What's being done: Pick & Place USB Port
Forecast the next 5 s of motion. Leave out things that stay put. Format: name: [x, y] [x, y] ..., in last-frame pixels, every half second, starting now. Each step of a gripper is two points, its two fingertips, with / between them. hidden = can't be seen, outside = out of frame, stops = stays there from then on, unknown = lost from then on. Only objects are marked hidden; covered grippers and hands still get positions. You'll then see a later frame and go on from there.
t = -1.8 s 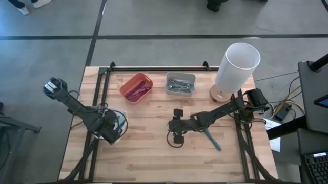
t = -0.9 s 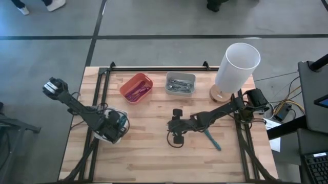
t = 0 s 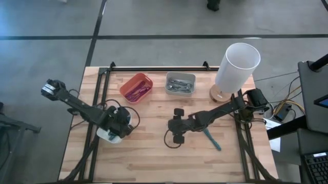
teal plastic spoon: [212, 139] [212, 139] [212, 139] [212, 139] [211, 139] [209, 140] [198, 135] hidden [165, 116] stops
robot's left gripper: [128, 119]/[130, 121] [131, 115]/[133, 117] [131, 115]/[133, 117] [131, 114]/[133, 116] [131, 114]/[133, 116] [132, 113]/[133, 115] [135, 110]/[137, 113] [140, 113]/[142, 116] [146, 120]/[147, 123] [152, 115]/[152, 117] [160, 115]/[160, 118]
robot's right gripper: [168, 129]/[169, 123] [179, 133]/[179, 127] [192, 131]/[194, 125] [207, 132]/[211, 128] [203, 132]/[206, 128] [201, 132]/[203, 131] [187, 126]/[187, 125] [170, 118]/[171, 117] [163, 116]/[163, 115] [163, 113]/[163, 112] [162, 112]/[162, 111]

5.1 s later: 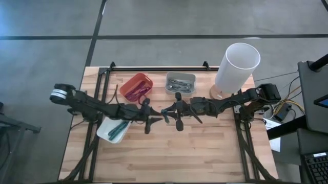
teal plastic spoon: [166, 116] [166, 116] [166, 116] [166, 116] [160, 114] [141, 110] [126, 110] [122, 119] [117, 124] [114, 124] [113, 124]
robot's left gripper: [162, 115]/[162, 118] [168, 115]/[169, 121] [168, 118]/[168, 118] [168, 117]/[168, 118] [162, 117]/[162, 118] [144, 115]/[144, 115] [125, 112]/[125, 113] [114, 120]/[114, 120] [110, 128]/[110, 128] [110, 127]/[112, 128] [120, 121]/[121, 123]
robot's right gripper: [162, 112]/[162, 111] [162, 113]/[162, 112] [162, 113]/[162, 112] [162, 114]/[162, 111] [164, 117]/[164, 112] stops

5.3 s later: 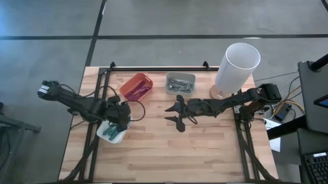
robot's left gripper: [126, 113]/[127, 116] [130, 107]/[131, 109] [129, 105]/[129, 108] [126, 105]/[126, 108] [126, 105]/[126, 108] [126, 103]/[127, 106] stops
robot's right gripper: [165, 118]/[165, 112] [172, 113]/[172, 106] [182, 111]/[182, 104] [194, 110]/[194, 103] [199, 111]/[199, 104] [204, 110]/[204, 104] [208, 111]/[207, 104] [208, 111]/[208, 104] [207, 113]/[206, 106] [206, 114]/[205, 108] [206, 115]/[205, 109]

